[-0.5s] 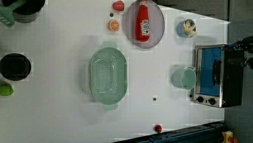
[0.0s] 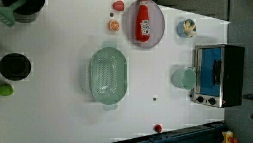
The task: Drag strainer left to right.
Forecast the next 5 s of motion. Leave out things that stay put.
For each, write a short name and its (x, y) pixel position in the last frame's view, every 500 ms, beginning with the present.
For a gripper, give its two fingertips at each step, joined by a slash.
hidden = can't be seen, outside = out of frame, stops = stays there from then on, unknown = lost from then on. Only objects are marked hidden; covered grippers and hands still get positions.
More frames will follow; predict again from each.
green oval strainer: (108, 76) (108, 76) (108, 76) (108, 76) (108, 76) (108, 76) (108, 76) (113, 82) (127, 79) (141, 79) (154, 77)
black robot gripper: outside outside outside (111, 87)/(120, 107) (104, 85)/(109, 105) (108, 73)/(110, 93) (112, 73)/(114, 92) (118, 75)/(120, 93) (132, 72)/(133, 89) (144, 72)/(145, 88) (157, 70)/(157, 86)

